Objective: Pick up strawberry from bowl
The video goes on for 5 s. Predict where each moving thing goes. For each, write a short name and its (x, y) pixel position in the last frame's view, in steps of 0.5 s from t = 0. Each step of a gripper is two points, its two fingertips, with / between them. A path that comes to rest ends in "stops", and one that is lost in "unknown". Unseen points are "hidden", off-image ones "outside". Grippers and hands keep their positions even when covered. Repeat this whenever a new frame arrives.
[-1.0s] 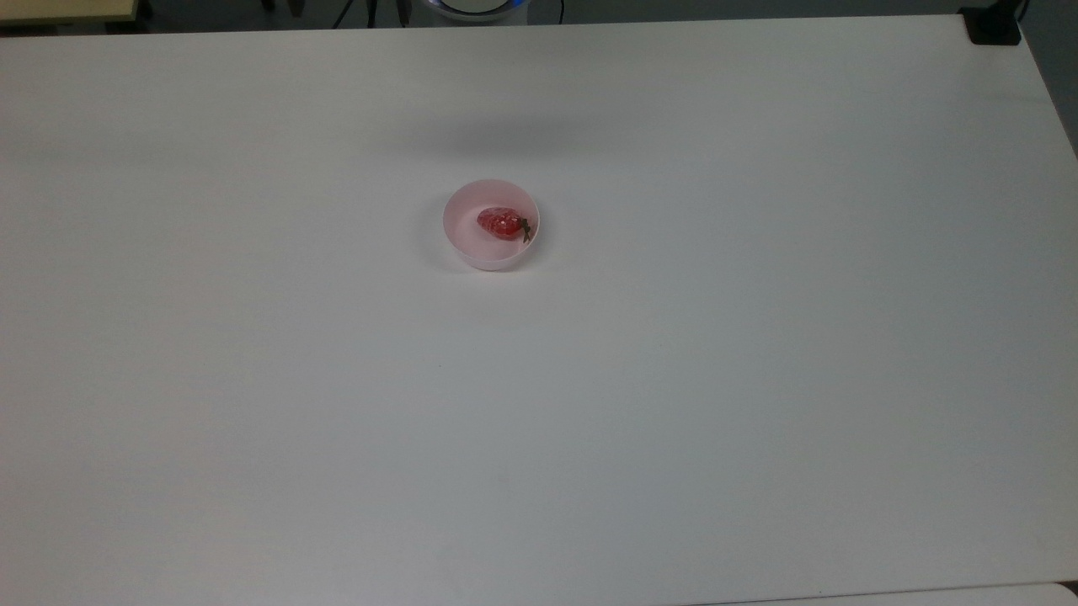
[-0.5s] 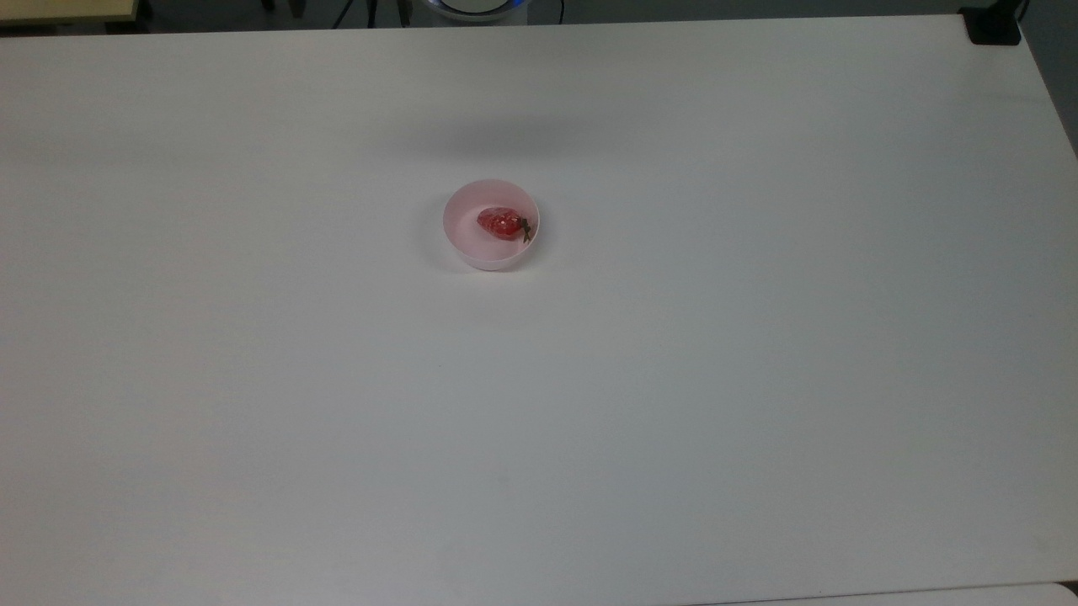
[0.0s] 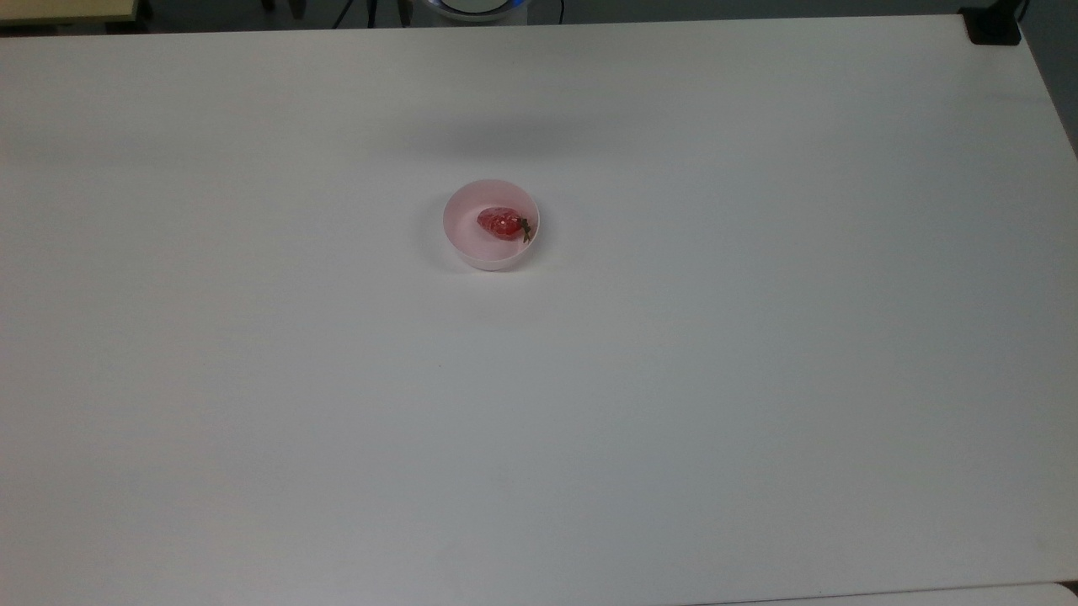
red strawberry with green leaves: (505, 224) (505, 224) (505, 224) (505, 224) (505, 224) hidden hidden (436, 146) (375, 150) (348, 174) (339, 183)
black two-finger gripper: (296, 15)/(404, 25) (321, 76)/(416, 43) (408, 151)/(478, 109) (463, 209)/(520, 166) (479, 236)/(530, 199) (490, 239)/(514, 210) (487, 228)/(510, 202) (424, 153)/(454, 141) (360, 154)/(394, 144) (328, 175)/(373, 165) (302, 165)/(371, 153)

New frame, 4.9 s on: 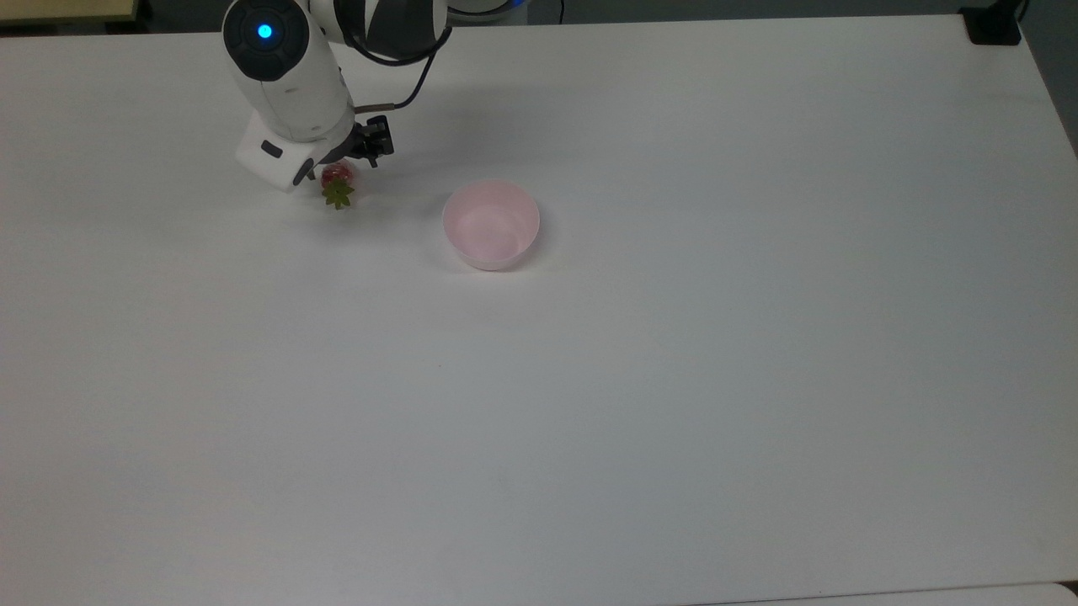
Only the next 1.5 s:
black two-finger gripper: (312, 178)/(374, 165) (275, 126)/(364, 121) (313, 33)/(415, 47) (320, 16)/(424, 30)

